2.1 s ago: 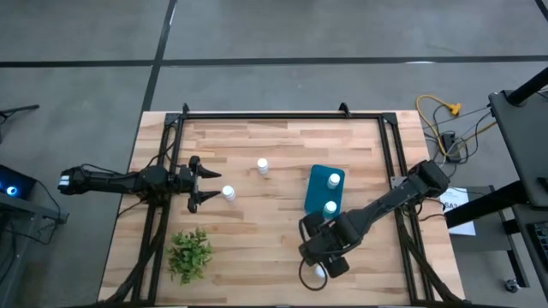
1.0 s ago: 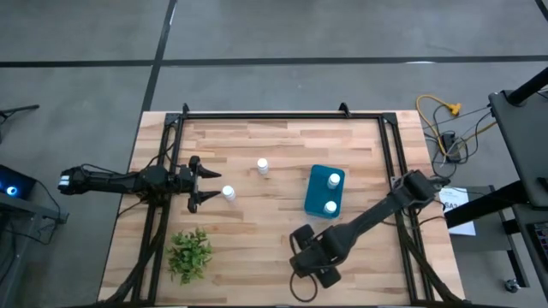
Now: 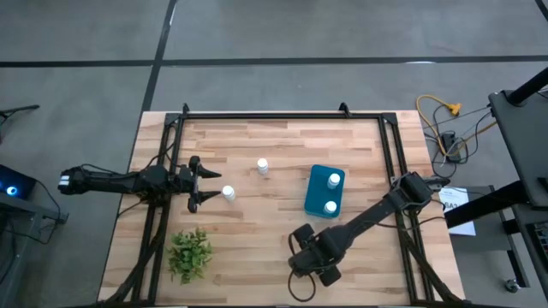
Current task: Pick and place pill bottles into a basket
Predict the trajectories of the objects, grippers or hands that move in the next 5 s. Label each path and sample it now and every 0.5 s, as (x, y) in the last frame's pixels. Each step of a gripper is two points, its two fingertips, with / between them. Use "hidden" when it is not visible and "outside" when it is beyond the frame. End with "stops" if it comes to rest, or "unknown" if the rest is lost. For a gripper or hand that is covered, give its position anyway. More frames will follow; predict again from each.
robot's right gripper: (313, 262)/(308, 253) (311, 255)/(307, 247) (312, 246)/(309, 238) (314, 224)/(311, 216) (315, 204)/(313, 195) (324, 187)/(323, 179) (332, 191)/(331, 183) (333, 197)/(332, 189) (333, 198)/(332, 190) (333, 200)/(332, 189) (331, 197)/(330, 186)

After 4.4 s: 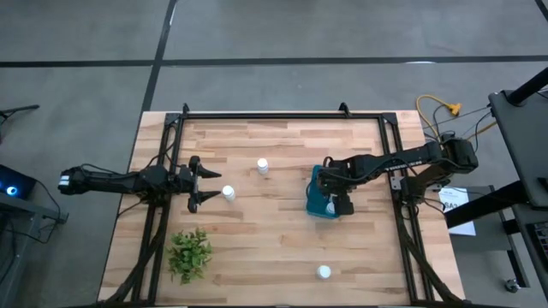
robot's right gripper: (333, 200)/(332, 189) (332, 198)/(330, 186) (326, 199)/(324, 188) (329, 227)/(325, 215) (327, 260)/(320, 247) (329, 273)/(322, 260) (329, 278)/(322, 266) (327, 282)/(320, 270) (326, 280)/(321, 272) (325, 279)/(320, 271) (324, 271)/(319, 263)

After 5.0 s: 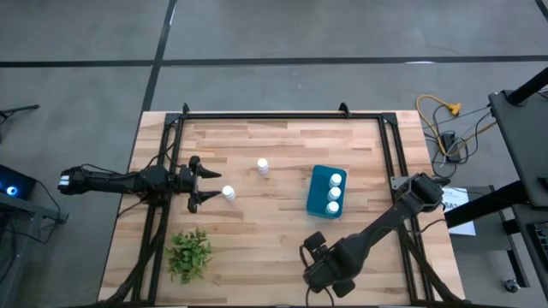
robot's right gripper: (324, 271)/(319, 263) (324, 260)/(320, 252) (324, 242)/(320, 233) (319, 224)/(315, 215) (316, 214)/(312, 205) (319, 209)/(316, 201) (323, 201)/(321, 192) (318, 205)/(315, 198) (318, 210)/(315, 202) (319, 208)/(316, 200) (316, 208)/(313, 197)

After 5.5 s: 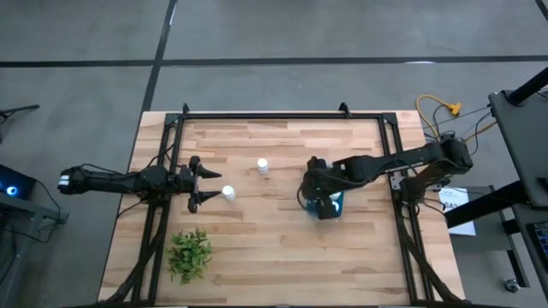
robot's left gripper: (222, 177)/(222, 192) (221, 176)/(221, 191) (217, 168)/(216, 183) (219, 170)/(218, 185) (219, 167)/(218, 184) (224, 165)/(225, 182) (233, 168)/(234, 185) (231, 167)/(232, 184) (231, 179)/(231, 194) stops
robot's right gripper: (310, 200)/(307, 189) (285, 205)/(282, 192) (292, 194)/(291, 182) (304, 179)/(304, 168) (315, 173)/(317, 163) (332, 172)/(333, 164) (345, 171)/(346, 164) stops

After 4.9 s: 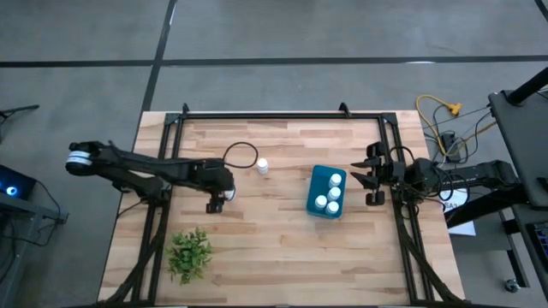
white pill bottle: (229, 193) (230, 193) (232, 193) (236, 189) (250, 183) (257, 180) (263, 178) (268, 178) (270, 181) (272, 184) (278, 188)
robot's left gripper: (229, 182)/(229, 197) (232, 182)/(232, 196) (232, 186)/(232, 195) (239, 183)/(239, 192) (252, 177)/(252, 186) (264, 173)/(265, 182) (267, 171)/(267, 179) (265, 170)/(263, 179) (267, 173)/(265, 181) (274, 179)/(270, 187) (282, 183)/(278, 190)
robot's right gripper: (350, 172)/(350, 166) (350, 172)/(350, 165) (349, 172)/(350, 165) (349, 172)/(350, 165) (349, 172)/(349, 165) (347, 173)/(347, 166) (322, 177)/(322, 170) (299, 185)/(301, 174) (291, 192)/(295, 174) (284, 197)/(288, 179) (282, 202)/(285, 185)

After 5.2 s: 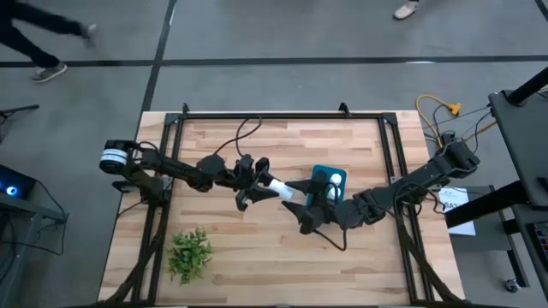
white pill bottle: (281, 189) (281, 190) (281, 190) (281, 190) (285, 183) (284, 179) (275, 184) (268, 186) (261, 187) stops
robot's left gripper: (284, 184)/(280, 191) (284, 184)/(280, 192) (284, 184)/(280, 192) (284, 184)/(279, 194) (283, 182)/(277, 193) (281, 173)/(276, 184) (277, 174)/(272, 186) (279, 177)/(273, 188) (275, 175)/(269, 187) stops
robot's right gripper: (282, 202)/(285, 185) (283, 200)/(285, 186) (283, 198)/(284, 189) (283, 198)/(285, 188) (285, 188)/(289, 179) (282, 187)/(287, 180) (272, 190)/(279, 184) (259, 190)/(266, 185) (261, 193)/(267, 188) (260, 193)/(266, 188) (261, 194)/(271, 186)

